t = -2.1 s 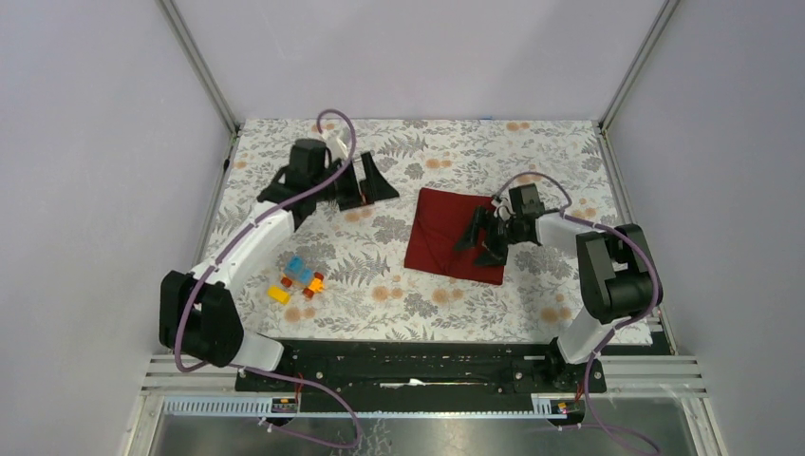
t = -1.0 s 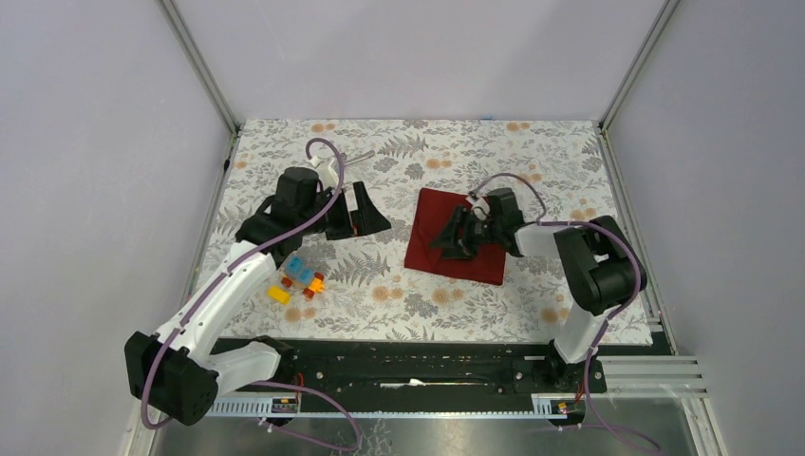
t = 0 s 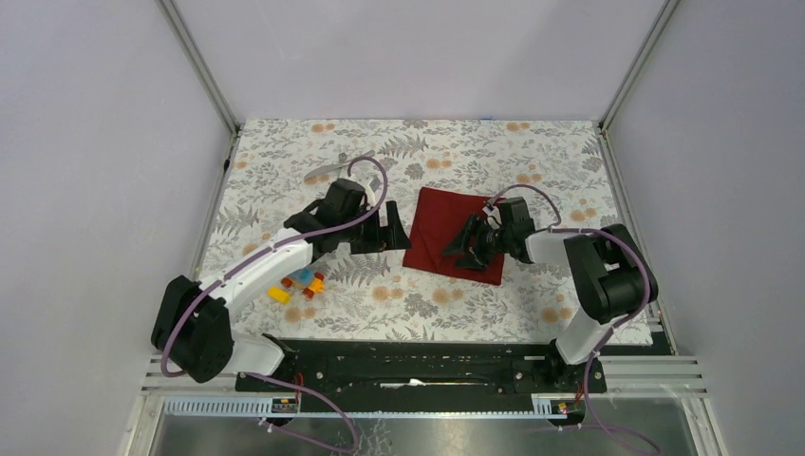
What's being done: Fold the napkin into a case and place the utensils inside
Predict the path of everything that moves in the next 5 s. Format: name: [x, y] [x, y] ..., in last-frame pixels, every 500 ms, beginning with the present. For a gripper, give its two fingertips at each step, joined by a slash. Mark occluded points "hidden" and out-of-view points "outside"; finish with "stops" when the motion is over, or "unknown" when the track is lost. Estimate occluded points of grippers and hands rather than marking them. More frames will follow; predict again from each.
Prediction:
robot's left gripper: [384, 249]/[411, 245] [366, 242]/[396, 237] [376, 248]/[400, 243] [360, 245]/[385, 239] [381, 249]/[392, 246] [401, 254]/[403, 253] [399, 252]/[403, 251] [407, 249]/[411, 248] [408, 272]/[416, 269] [415, 212]/[422, 208] [416, 204]/[423, 199]
robot's right gripper: [441, 252]/[454, 263] [390, 246]/[407, 253] [407, 246]/[424, 254] [380, 249]/[397, 255] [427, 249]/[442, 256] [461, 268]/[467, 272] [478, 277]/[488, 283] [465, 284]/[471, 289] [496, 251]/[509, 262] [477, 196]/[482, 209] [478, 187]/[484, 204]

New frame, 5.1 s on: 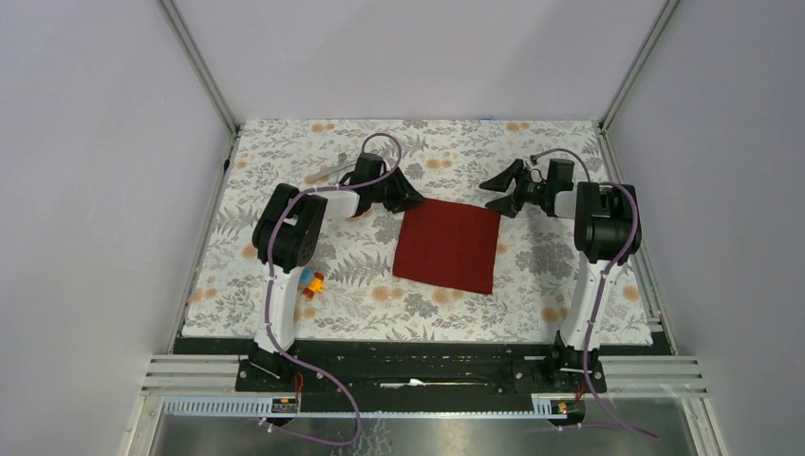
dark red napkin: [448, 246] [448, 246] [447, 245] [444, 239] [440, 238] [453, 239] [463, 233] [465, 218] [466, 219] stops
robot's left gripper: [416, 204]/[422, 199] [416, 207]/[427, 198] [416, 202]/[434, 187] [413, 196]/[429, 181] [406, 188]/[426, 173] [379, 227]/[400, 218] [372, 238]/[394, 231] [375, 251]/[398, 241] [408, 239]/[429, 235] [426, 248]/[436, 248] [425, 266]/[435, 265]
robot's right gripper: [481, 187]/[487, 205] [492, 179]/[503, 198] [460, 197]/[468, 214] [494, 187]/[497, 206] [472, 213]/[493, 225] [459, 273]/[467, 276] [508, 238]/[516, 242] [479, 200]/[500, 199] [505, 240]/[518, 247] [511, 247]/[519, 253] [516, 246]/[525, 252]

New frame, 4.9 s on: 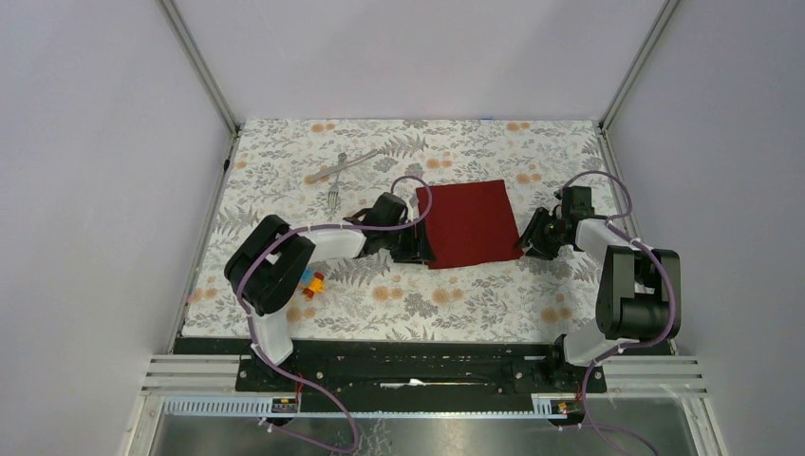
robot's left gripper: [422, 262]/[436, 260] [427, 271]/[438, 268] [433, 271]/[434, 271] [431, 267]/[431, 267] [423, 269]/[435, 266] [429, 266]/[432, 265] [430, 266]/[431, 266] [431, 266]/[431, 266] [430, 266]/[431, 266] [415, 275]/[422, 272] [448, 248]/[452, 247]
robot's right gripper: [515, 246]/[526, 252] [516, 247]/[525, 252] [517, 246]/[525, 250] [516, 246]/[522, 249] [516, 248]/[516, 248] [466, 222]/[466, 222] [427, 188]/[427, 188] [425, 188]/[425, 188] [424, 190]/[424, 190] [418, 179]/[428, 185] [460, 176]/[469, 184]

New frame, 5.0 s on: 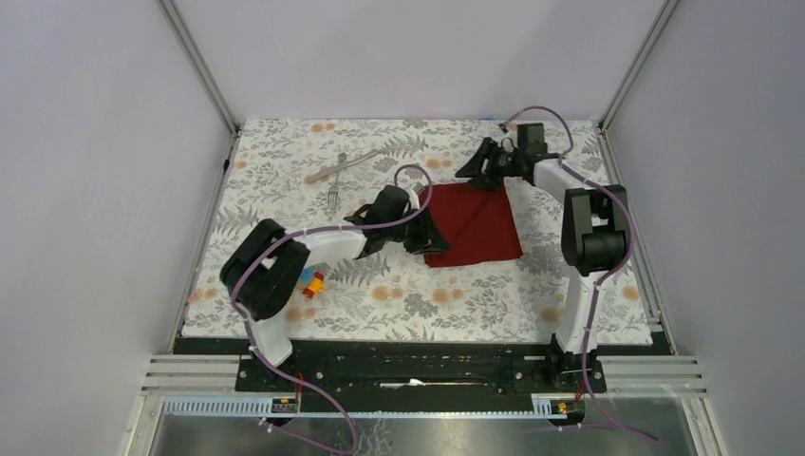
robot's left gripper: [445, 249]/[450, 247] [439, 254]/[440, 254] [430, 254]/[433, 253] [437, 235]/[443, 232] [427, 237]/[432, 234] [415, 231]/[430, 223] [415, 239]/[422, 236] [429, 278]/[437, 273] [373, 255]/[387, 244] [363, 263]/[378, 251] [361, 262]/[376, 250]
robot's right gripper: [455, 176]/[465, 184] [465, 185]/[470, 193] [476, 178]/[481, 190] [481, 169]/[488, 182] [481, 176]/[489, 188] [468, 181]/[486, 190] [473, 255]/[479, 257] [487, 251]/[501, 253] [433, 271]/[441, 267] [434, 284]/[446, 278] [437, 285]/[445, 281]

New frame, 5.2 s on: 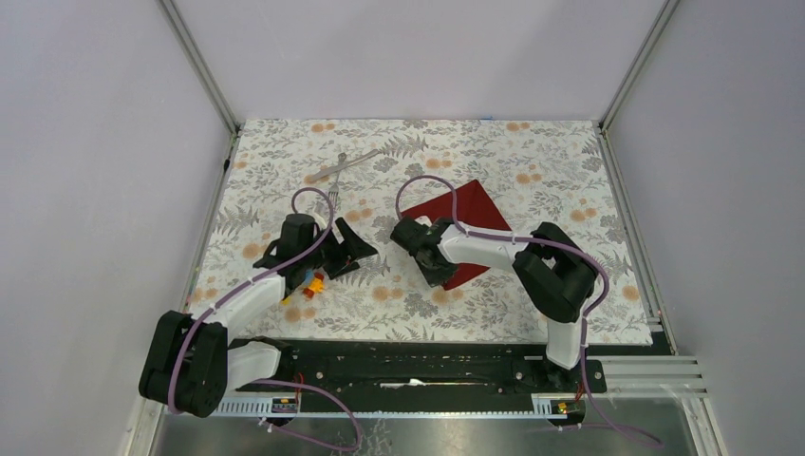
dark red napkin: [458, 234] [458, 232] [454, 233] [448, 234] [386, 240] [372, 250] [401, 257] stops
robot's left gripper: [359, 264]/[376, 251] [392, 241]/[407, 220] [406, 225]/[412, 215] [404, 219]/[404, 219] [343, 180]/[343, 180] [416, 218]/[416, 218] [440, 216]/[458, 215] [431, 233]/[453, 233] [444, 285]/[457, 289] [445, 287]/[448, 288] [446, 290]/[446, 290]
robot's right gripper: [443, 281]/[443, 281] [438, 272]/[438, 272] [437, 269]/[437, 269] [432, 271]/[432, 271] [347, 273]/[347, 273] [421, 286]/[421, 286] [449, 291]/[459, 296] [465, 255]/[477, 260] [454, 251]/[459, 255] [453, 265]/[456, 268] [449, 271]/[449, 271]

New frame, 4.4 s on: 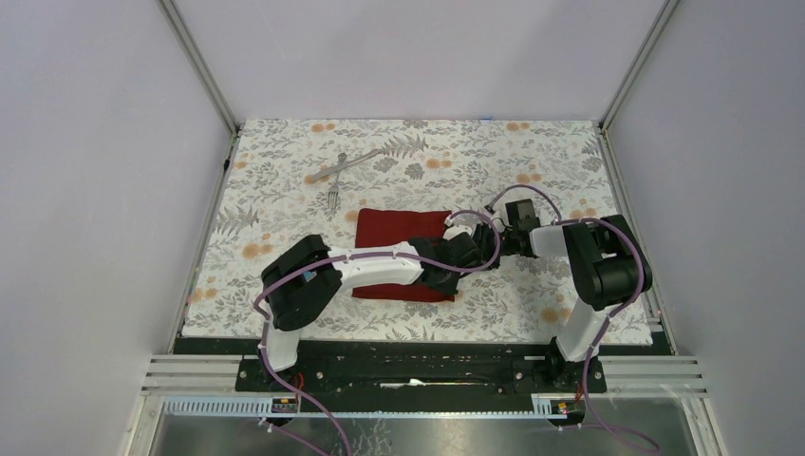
dark red napkin: [406, 256] [406, 256] [406, 256] [405, 256] [404, 256] [414, 253] [424, 250] [424, 249] [421, 249] stops
robot's left gripper: [444, 286]/[449, 288] [445, 289]/[445, 289] [448, 291]/[448, 291] [443, 284]/[455, 288] [377, 266]/[387, 265] [374, 258]/[384, 257] [380, 235]/[389, 233] [374, 221]/[380, 219] [367, 227]/[374, 223] [359, 228]/[370, 221] [347, 220]/[367, 209]
robot's right gripper: [454, 264]/[457, 266] [449, 271]/[449, 271] [448, 270]/[448, 270] [447, 270]/[449, 271] [451, 284]/[463, 290] [456, 297]/[456, 297] [479, 254]/[500, 257] [413, 192]/[426, 203] [412, 190]/[424, 203] [438, 177]/[447, 193] [457, 174]/[482, 183]

